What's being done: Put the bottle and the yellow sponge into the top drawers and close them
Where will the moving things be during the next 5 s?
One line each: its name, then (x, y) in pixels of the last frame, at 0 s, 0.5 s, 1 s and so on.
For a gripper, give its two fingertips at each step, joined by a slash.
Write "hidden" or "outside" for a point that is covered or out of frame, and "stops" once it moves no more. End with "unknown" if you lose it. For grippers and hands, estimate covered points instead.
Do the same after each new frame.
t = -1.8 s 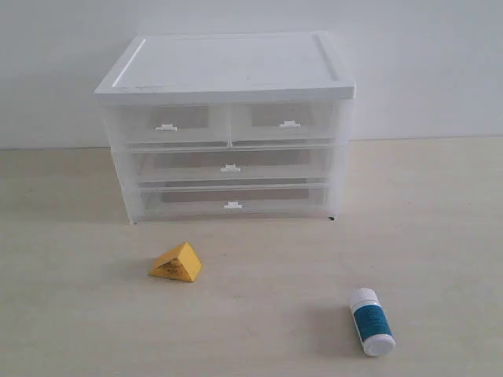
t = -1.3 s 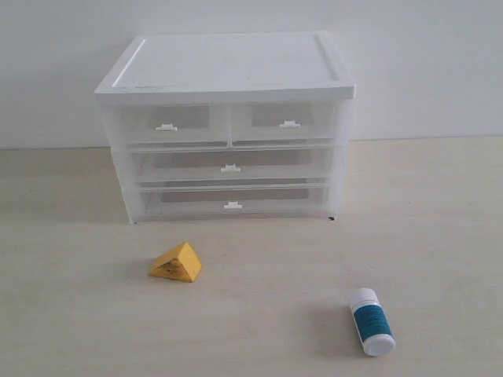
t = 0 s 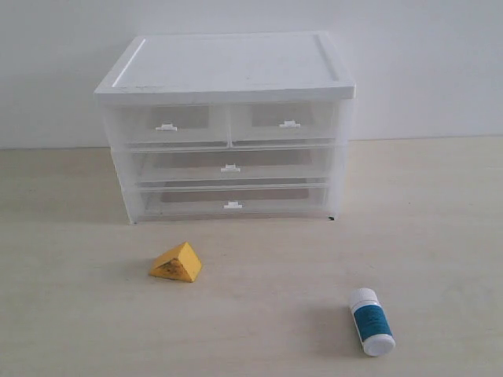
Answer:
robot's left gripper: outside outside outside outside (94, 137)/(97, 139) (100, 111)/(103, 114) (106, 110)/(108, 113) (126, 99)/(128, 101) (143, 116)/(146, 118) (146, 111)/(149, 113) (151, 115)/(153, 116)
robot's right gripper: outside outside outside outside outside outside outside (378, 84)/(378, 84) (371, 80)/(371, 79) (335, 117)/(335, 117) (307, 114)/(315, 106)

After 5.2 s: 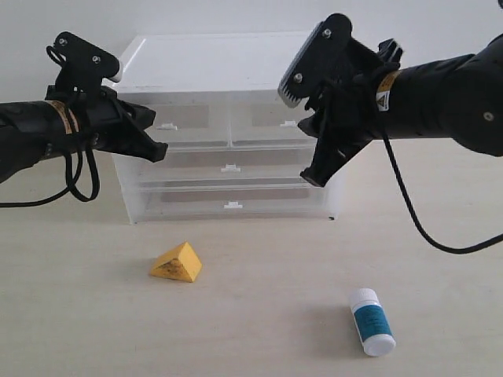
robot's right gripper: (304, 129)/(314, 111) (295, 125)/(303, 106) (288, 106)/(306, 98) (317, 75)/(336, 77) (337, 94)/(340, 114) (311, 128)/(311, 144) (304, 113)/(304, 129) (301, 131)/(302, 147) (292, 114)/(292, 130) (289, 115)/(290, 131) (295, 114)/(295, 130)

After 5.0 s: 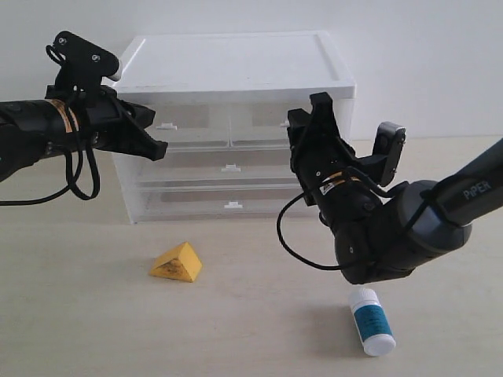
small clear plastic drawer: (281, 115) (281, 115) (281, 115) (281, 115) (282, 118) (288, 123) (294, 133) (296, 139) (296, 144) (299, 148) (298, 148)
robot's right gripper: (295, 114)/(295, 130) (293, 123)/(292, 128) (292, 123)/(292, 124) (289, 125)/(289, 125) (286, 130)/(286, 131) (291, 136)/(291, 136) (300, 151)/(300, 152) (295, 156)/(295, 156) (300, 161)/(301, 162) (303, 166)/(303, 166) (295, 165)/(297, 170)

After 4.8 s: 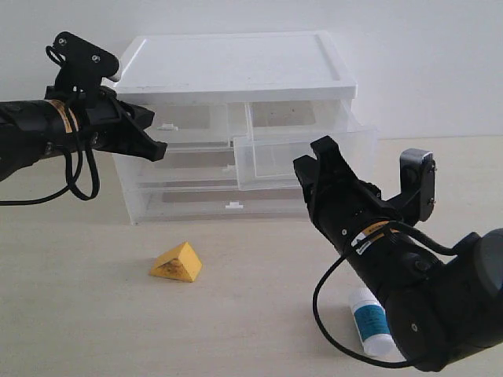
white bottle with teal label: (372, 322) (372, 322) (372, 322) (372, 322) (372, 322) (372, 322) (372, 322) (372, 322) (373, 323) (381, 317) (364, 259)
robot's right gripper: (301, 166)/(301, 167) (291, 153)/(297, 178) (304, 179)/(316, 202) (308, 246)/(338, 251) (329, 301)/(363, 292) (339, 293)/(379, 284) (331, 317)/(369, 306) (349, 307)/(387, 299) (347, 325)/(384, 316) (356, 327)/(381, 317) (355, 232)/(382, 216)

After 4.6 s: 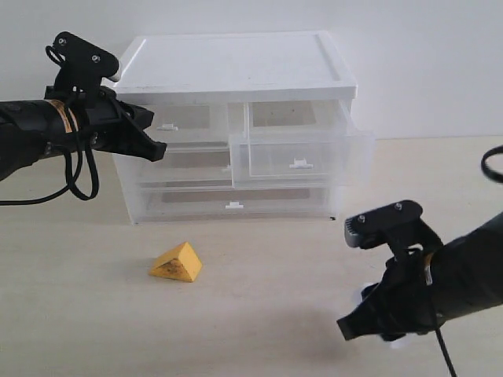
white bottle with teal label: (383, 316) (359, 245) (336, 175) (312, 104) (304, 107) (297, 109) (292, 110) (289, 110) (288, 129) (288, 148) (288, 148)
robot's right gripper: (361, 323)/(386, 312) (363, 189)/(389, 170) (344, 118)/(354, 88) (303, 117)/(309, 88) (287, 121)/(293, 93) (278, 112)/(287, 85) (283, 127)/(291, 101) (283, 126)/(291, 99) (279, 120)/(288, 93) (277, 124)/(289, 88) (295, 72)/(331, 52)

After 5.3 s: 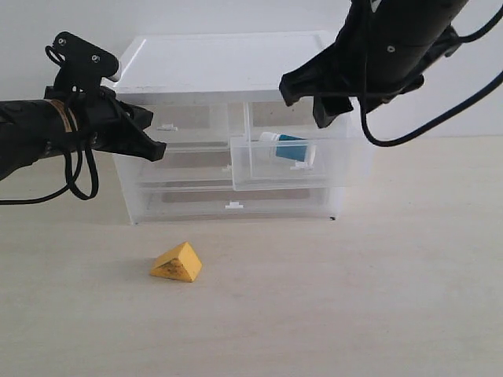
small clear plastic drawer: (297, 149) (297, 149) (297, 149) (295, 145) (284, 123) (282, 115) stops
robot's left gripper: (147, 117)/(150, 119) (147, 117)/(150, 119) (147, 117)/(150, 119) (147, 117)/(150, 119) (147, 117)/(150, 119) (147, 117)/(150, 119) (147, 117)/(150, 119) (147, 118)/(150, 119) (144, 115)/(146, 116) (147, 144)/(148, 147) (165, 131)/(168, 131)
robot's right gripper: (317, 122)/(358, 109) (285, 192)/(325, 181) (291, 192)/(329, 181) (278, 183)/(315, 174) (264, 145)/(300, 137) (273, 135)/(307, 131) (278, 135)/(314, 129) (286, 132)/(286, 132) (259, 142)/(259, 142) (252, 133)/(252, 133) (251, 132)/(252, 132)

